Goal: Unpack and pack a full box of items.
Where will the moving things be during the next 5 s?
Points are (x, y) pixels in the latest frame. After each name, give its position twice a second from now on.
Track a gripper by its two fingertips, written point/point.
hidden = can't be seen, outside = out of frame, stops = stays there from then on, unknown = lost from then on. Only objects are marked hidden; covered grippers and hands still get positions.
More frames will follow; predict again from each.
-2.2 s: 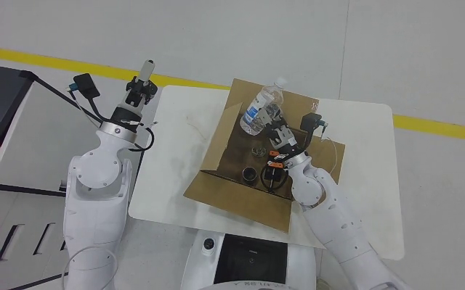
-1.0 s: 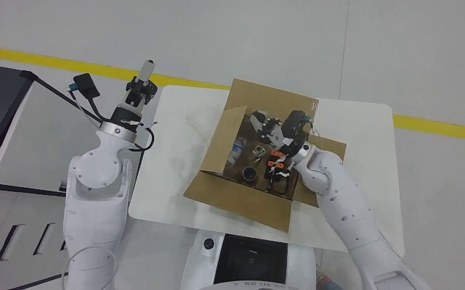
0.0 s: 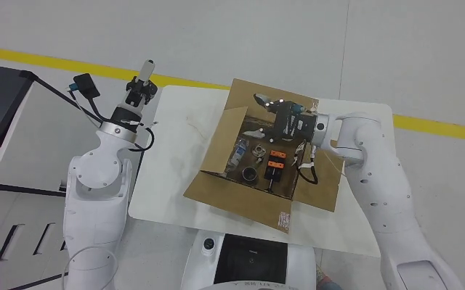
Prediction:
robot's left gripper: (148, 81)/(150, 60) (182, 99)/(170, 78) (202, 117)/(202, 103) (241, 151)/(244, 140) (241, 151)/(244, 140) (241, 151)/(244, 140) (250, 147)/(246, 136) (250, 155)/(249, 145) (258, 176)/(258, 168) (247, 176)/(257, 171) (213, 147)/(226, 142)
robot's right gripper: (243, 136)/(253, 98) (255, 113)/(268, 93) (253, 114)/(290, 85) (254, 107)/(297, 84) (254, 107)/(297, 84) (254, 107)/(297, 84) (256, 103)/(292, 84) (266, 104)/(308, 84) (291, 105)/(320, 89) (292, 118)/(332, 97) (289, 119)/(330, 99)

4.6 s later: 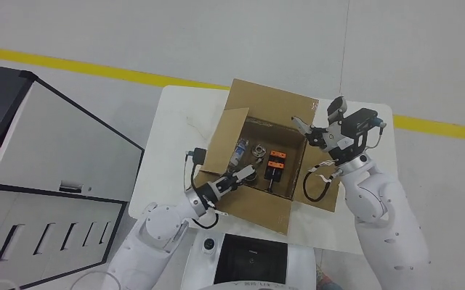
robot's left gripper: (242, 172)/(253, 167) (203, 143)/(222, 141) (195, 149)/(217, 143) (196, 137)/(213, 128) (181, 112)/(170, 101) (180, 108)/(161, 96) stops
robot's right gripper: (290, 120)/(331, 99) (288, 119)/(329, 98) (289, 120)/(330, 100) (287, 120)/(331, 95) (267, 152)/(293, 107) (255, 165)/(268, 119) (262, 163)/(257, 126) (251, 159)/(248, 122) stops

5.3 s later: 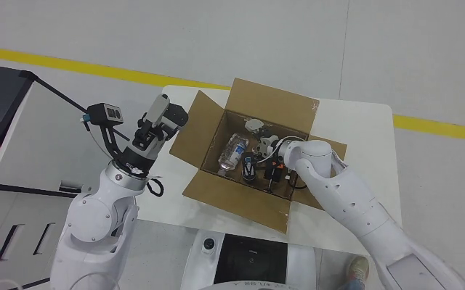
clear plastic water bottle: (233, 154) (233, 154) (232, 155) (231, 156) (230, 157) (228, 157) (226, 156) (225, 154) (225, 150) (227, 145) (227, 144)
robot's right gripper: (251, 159)/(248, 122) (246, 167)/(238, 132) (245, 163)/(234, 131) (247, 165)/(234, 135) (241, 166)/(230, 140) (240, 169)/(228, 140) (234, 164)/(227, 145) (235, 160)/(227, 142) (230, 152)/(226, 142) stops

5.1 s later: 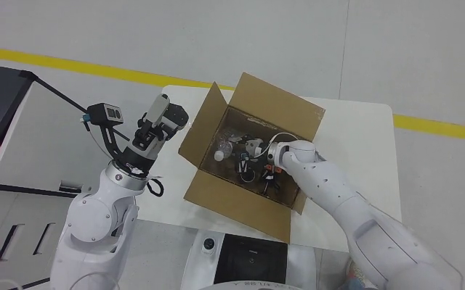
robot's right gripper: (228, 152)/(229, 139) (225, 150)/(226, 137) (227, 148)/(228, 134) (224, 141)/(224, 140) (224, 142)/(224, 142) (226, 141)/(227, 133) (225, 148)/(227, 128) (221, 152)/(227, 131) (220, 158)/(231, 127) (221, 162)/(234, 124) (222, 162)/(238, 126)

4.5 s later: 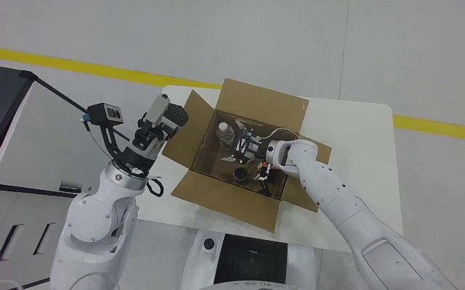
clear plastic water bottle: (227, 136) (227, 136) (226, 137) (226, 137) (225, 138) (225, 136) (225, 135) (223, 132) (219, 130) (233, 124) (267, 117)
robot's right gripper: (221, 162)/(234, 124) (222, 162)/(238, 126) (226, 149)/(238, 130) (225, 151)/(240, 129) (219, 148)/(230, 131) (219, 142)/(229, 131) (219, 140)/(228, 130) (215, 138)/(223, 127) (211, 135)/(219, 123) (212, 131)/(220, 117) (256, 115)/(269, 99)

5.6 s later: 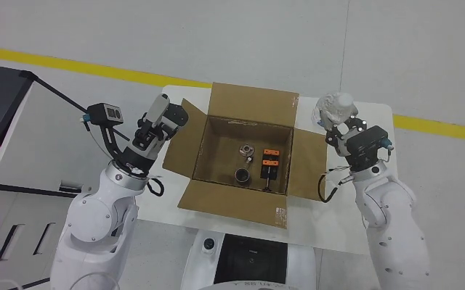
clear plastic water bottle: (334, 111) (350, 131) (366, 152) (358, 158) (353, 161) stops
robot's right gripper: (319, 112)/(339, 101) (358, 118)/(379, 113) (356, 148)/(373, 147) (347, 155)/(363, 155) (339, 158)/(367, 159) (348, 149)/(394, 149) (340, 132)/(392, 109) (264, 161)/(294, 129) stops

